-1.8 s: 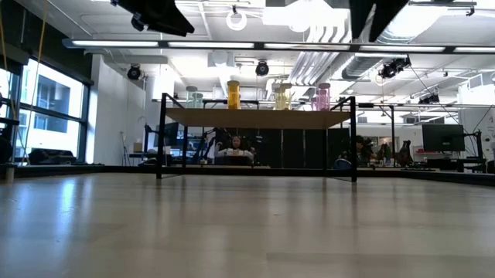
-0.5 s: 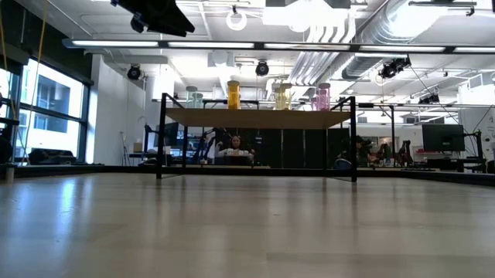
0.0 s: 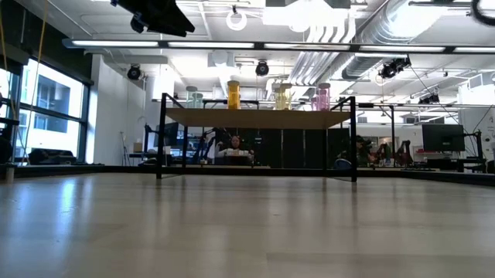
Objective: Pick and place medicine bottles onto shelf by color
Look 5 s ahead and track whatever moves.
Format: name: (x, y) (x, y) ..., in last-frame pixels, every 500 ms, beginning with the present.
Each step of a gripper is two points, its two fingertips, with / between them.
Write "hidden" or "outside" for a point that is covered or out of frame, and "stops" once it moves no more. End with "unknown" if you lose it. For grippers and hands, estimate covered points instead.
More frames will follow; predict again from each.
translucent green medicine bottle: hidden hidden hidden hidden hidden hidden (402, 70) (311, 28) (245, 3) hidden hidden
robot's left gripper: (187, 35)/(194, 31) (187, 35)/(194, 31) (187, 35)/(194, 30) (186, 35)/(194, 31) (187, 35)/(194, 30) (187, 43)/(194, 34) (193, 35)/(194, 19) (191, 21)/outside (189, 12)/outside outside outside
robot's right gripper: outside outside outside outside outside (492, 143)/(493, 148) (399, 87)/(404, 94) (293, 28)/(300, 38) outside/(241, 6) outside outside

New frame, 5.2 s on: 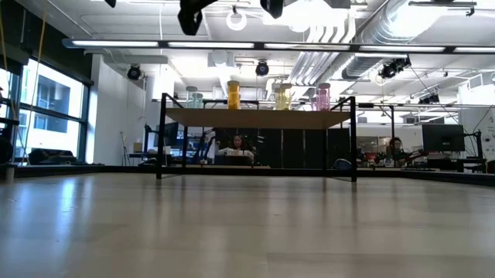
translucent green medicine bottle: hidden hidden hidden hidden (224, 2) (216, 1) (210, 0) hidden hidden hidden hidden
robot's left gripper: outside outside outside outside outside (225, 15)/(225, 7) outside outside outside outside outside
robot's right gripper: outside outside outside outside (247, 10)/(252, 29) outside/(258, 9) outside outside stops

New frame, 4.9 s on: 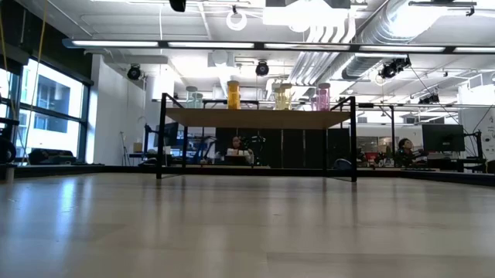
robot's left gripper: outside outside outside outside outside (222, 3)/outside (222, 1)/outside (222, 1)/outside outside outside outside

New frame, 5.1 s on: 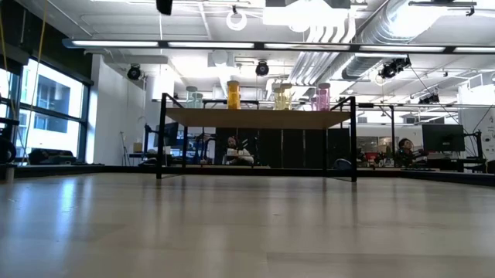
robot's left gripper: outside outside outside outside outside (200, 4)/outside (168, 8)/outside (172, 19)/outside (186, 13)/outside (191, 17)/outside (188, 10)/outside
robot's right gripper: outside outside outside outside outside outside (190, 14)/(194, 23) (174, 9)/(179, 19) (176, 12)/(181, 23) (174, 8)/(178, 19) (174, 8)/(178, 19)

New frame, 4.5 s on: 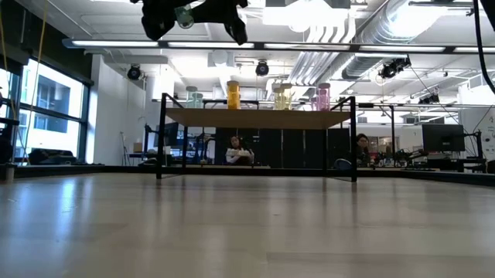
translucent green medicine bottle: (183, 10) (183, 10) (183, 10) (180, 15) (174, 28) (172, 50) (176, 60) (182, 60) (187, 74) (189, 90) (190, 95)
robot's left gripper: (191, 17)/outside (188, 10)/outside (188, 10)/outside (188, 13)/(185, 0) (180, 25)/(177, 13) (176, 46)/(175, 39) (181, 55)/(182, 51) (182, 59)/(185, 56) (187, 70)/(190, 67) (190, 84)/(194, 82) (191, 91)/(194, 89)
robot's right gripper: (174, 8)/(178, 19) (174, 8)/(178, 19) (174, 8)/(179, 20) (171, 1)/(181, 24) (178, 14)/(188, 36) (193, 26)/(203, 45) (219, 20)/(230, 34) (238, 34)/(247, 43) (248, 43)/(257, 51) stops

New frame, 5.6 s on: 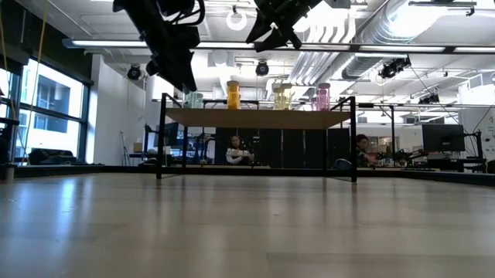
robot's left gripper: (188, 93)/(194, 91) (187, 80)/(194, 76) (172, 33)/(177, 22) (139, 24)/(135, 8) (124, 39)/(114, 23) (129, 59)/(119, 43) (129, 62)/(124, 54) stops
robot's right gripper: (248, 44)/(257, 51) (248, 44)/(257, 51) (243, 38)/(251, 47) (225, 7)/(233, 20) outside outside outside/(350, 17) (373, 62)/(372, 77) (379, 69)/(377, 82) stops

